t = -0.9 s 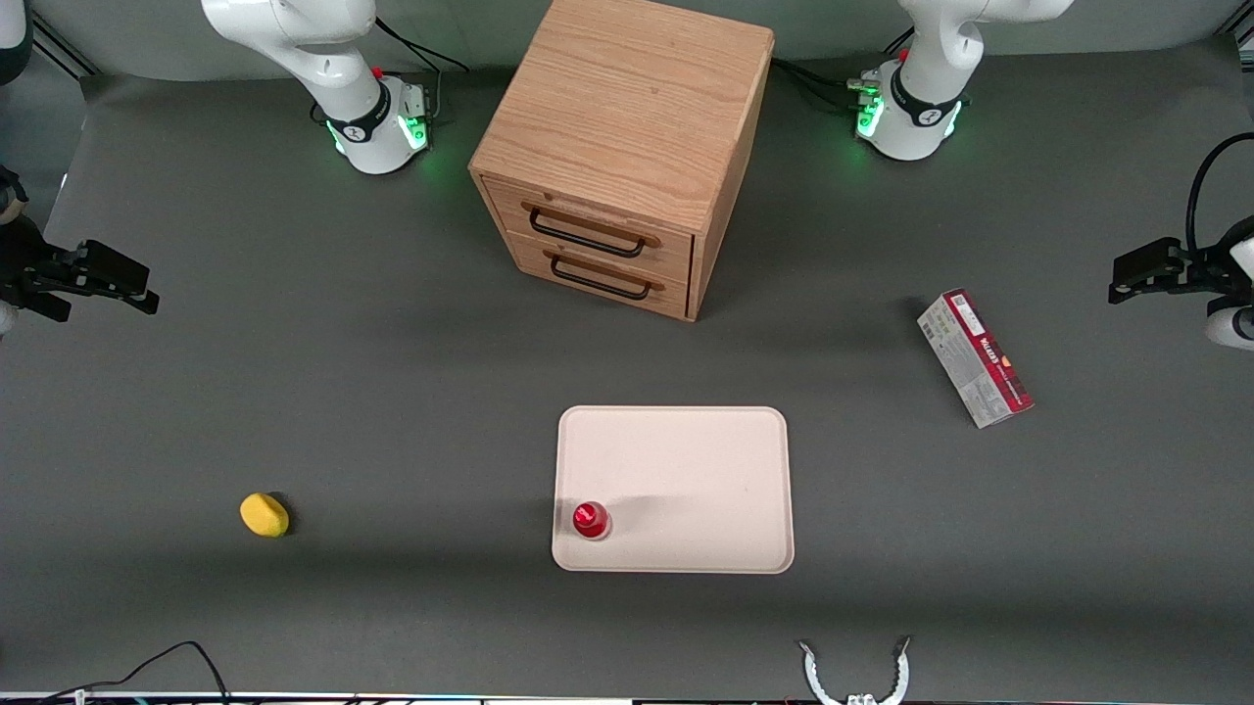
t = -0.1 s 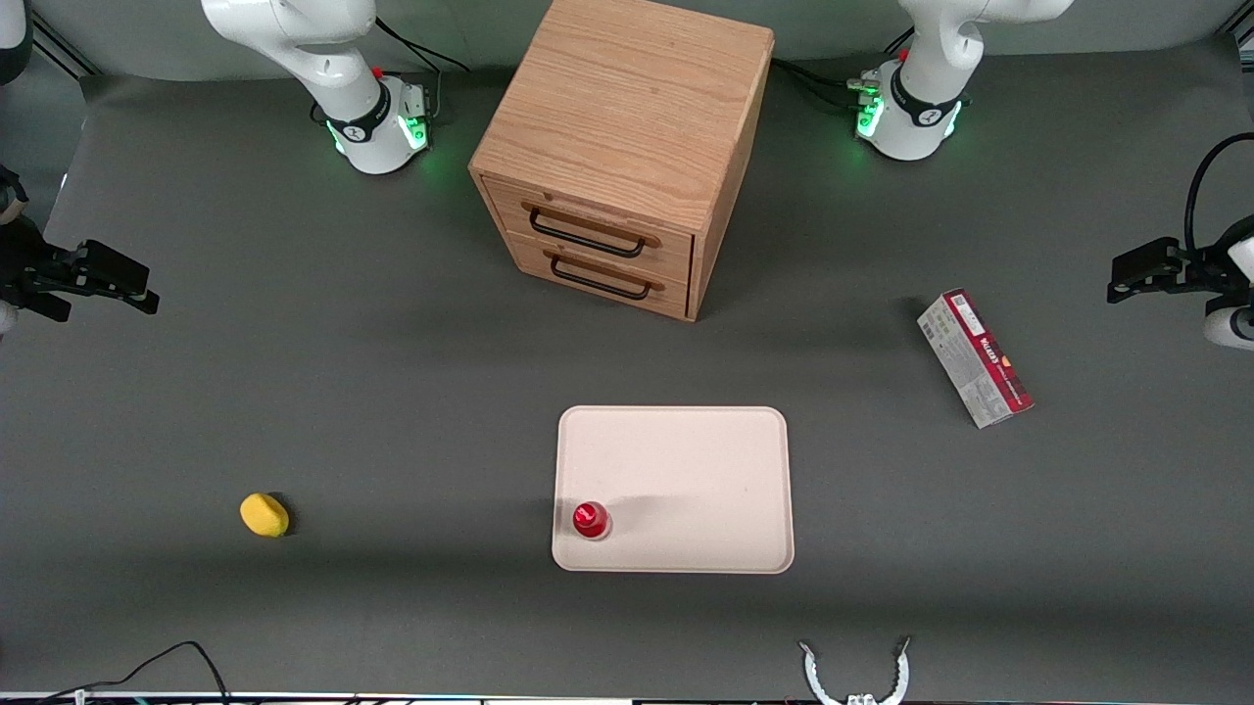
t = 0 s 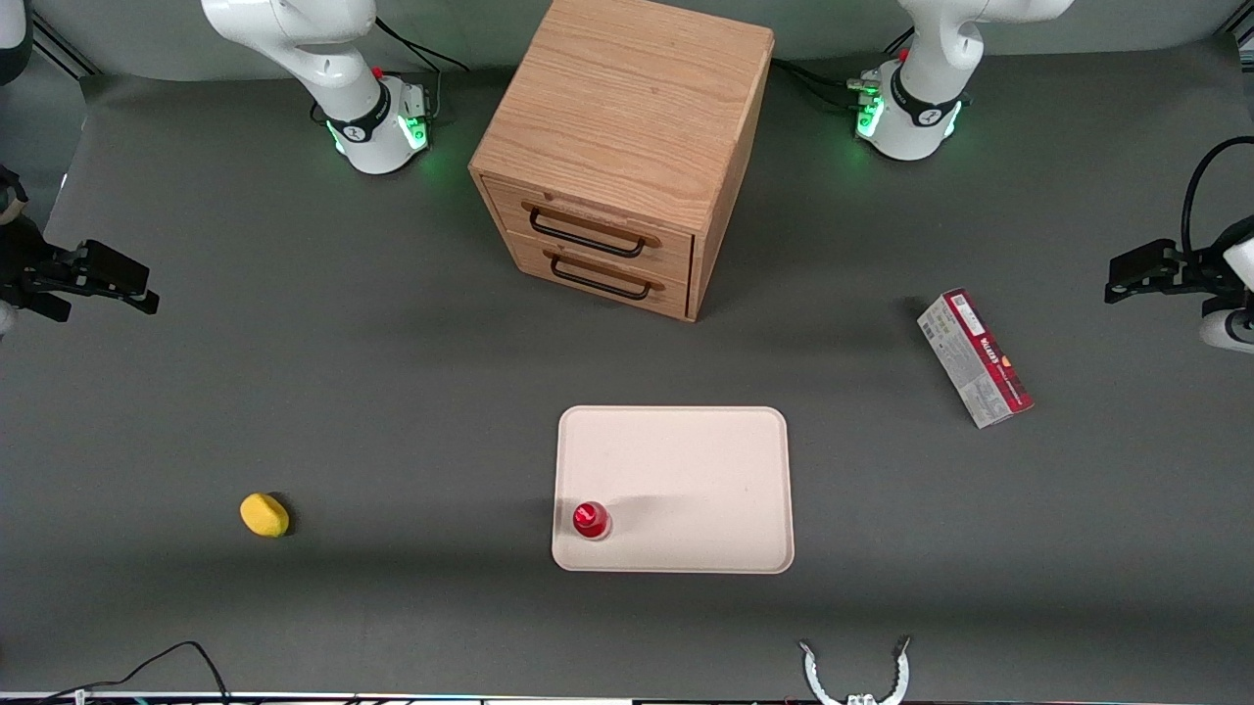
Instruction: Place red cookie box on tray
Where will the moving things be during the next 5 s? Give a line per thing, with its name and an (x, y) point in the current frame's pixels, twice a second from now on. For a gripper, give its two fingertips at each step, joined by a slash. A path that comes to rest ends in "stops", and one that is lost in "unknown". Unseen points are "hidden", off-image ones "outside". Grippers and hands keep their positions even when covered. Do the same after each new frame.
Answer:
red cookie box: (974, 358) (974, 358) (974, 358) (974, 358) (974, 358) (974, 358) (974, 358) (975, 358) (977, 356) (1011, 320) (1026, 293)
gripper: (1110, 296)/(1200, 311) (1120, 295)/(1209, 308) (1097, 290)/(1175, 295) (1045, 314)/(1110, 305) (1006, 346)/(1062, 333) (980, 372)/(1032, 357) (964, 373)/(1013, 358) (969, 372)/(993, 365) (973, 372)/(990, 367) (1001, 338)/(1020, 333) (1036, 313)/(1059, 310)

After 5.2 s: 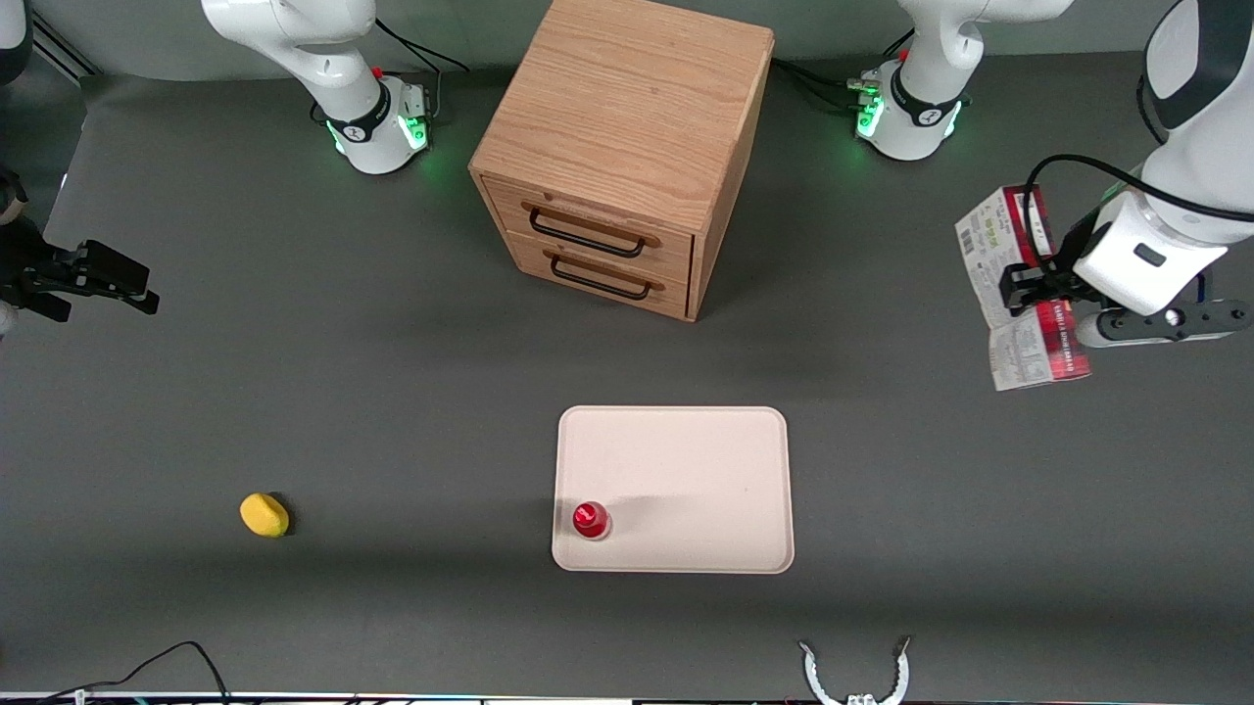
red cookie box: (1023, 288) (878, 318) (805, 379) (739, 438) (743, 451) (754, 466) stops
gripper: (1012, 311)/(1036, 308) (867, 342)/(890, 339) (763, 416)/(784, 411) (732, 454)/(750, 450) (736, 469)/(753, 465) (747, 484)/(764, 480) (742, 485)/(764, 480) (731, 484)/(786, 471) (777, 458)/(840, 444) (894, 393)/(972, 390) (1042, 292)/(1135, 297)

